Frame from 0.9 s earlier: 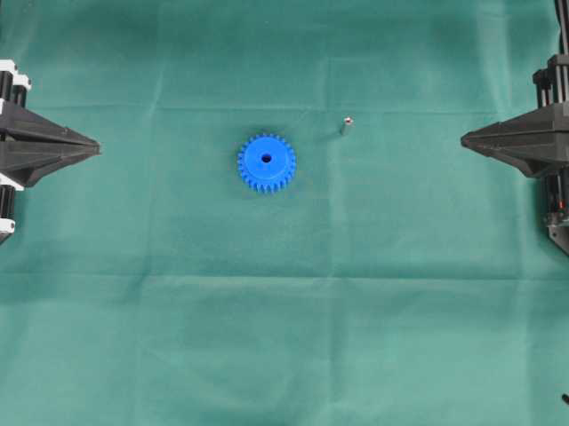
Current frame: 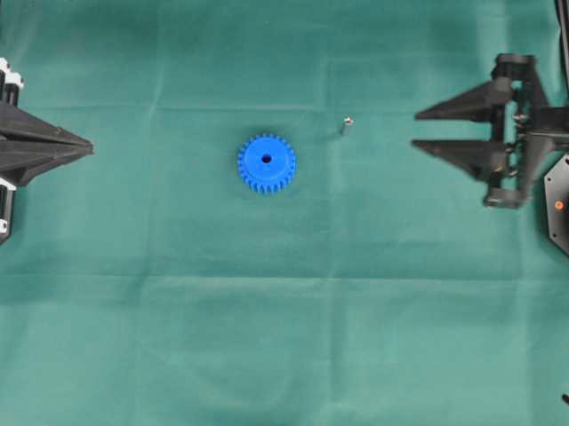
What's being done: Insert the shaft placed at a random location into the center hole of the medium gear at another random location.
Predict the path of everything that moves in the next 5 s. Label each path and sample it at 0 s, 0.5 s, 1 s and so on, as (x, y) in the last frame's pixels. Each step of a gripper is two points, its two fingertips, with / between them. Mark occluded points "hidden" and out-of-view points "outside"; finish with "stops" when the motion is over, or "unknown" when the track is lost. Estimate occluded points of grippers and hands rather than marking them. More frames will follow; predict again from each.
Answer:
small metal shaft: (347, 126) (347, 126) (347, 126) (347, 126) (347, 126) (346, 125) (350, 114) (350, 112) (319, 129) (297, 140) (280, 148)
robot's right gripper: (405, 146)/(408, 105) (356, 149)/(366, 96) (341, 144)/(353, 96) (331, 145)/(343, 103) (336, 127)/(338, 120) (335, 124)/(337, 118) (339, 110)/(341, 102) (340, 110)/(342, 102) (308, 126)/(309, 119) (263, 145)/(264, 138) (252, 151)/(253, 143)

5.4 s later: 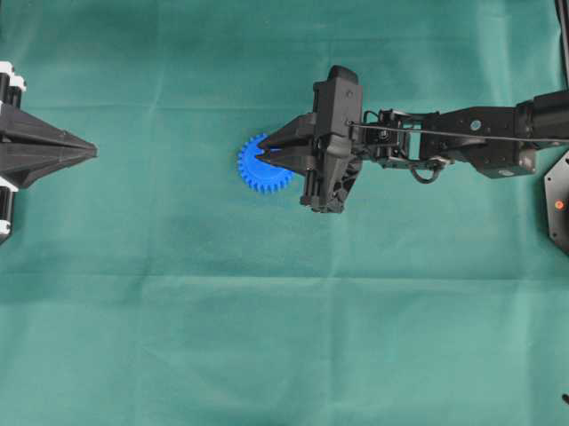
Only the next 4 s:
robot's right gripper: (253, 154)/(254, 147) (252, 156)/(253, 149) (249, 146)/(251, 138) (250, 152)/(251, 145) (251, 155)/(253, 148) (254, 159)/(255, 152) (254, 160)/(255, 152) (250, 175)/(256, 134) (255, 161)/(262, 117)

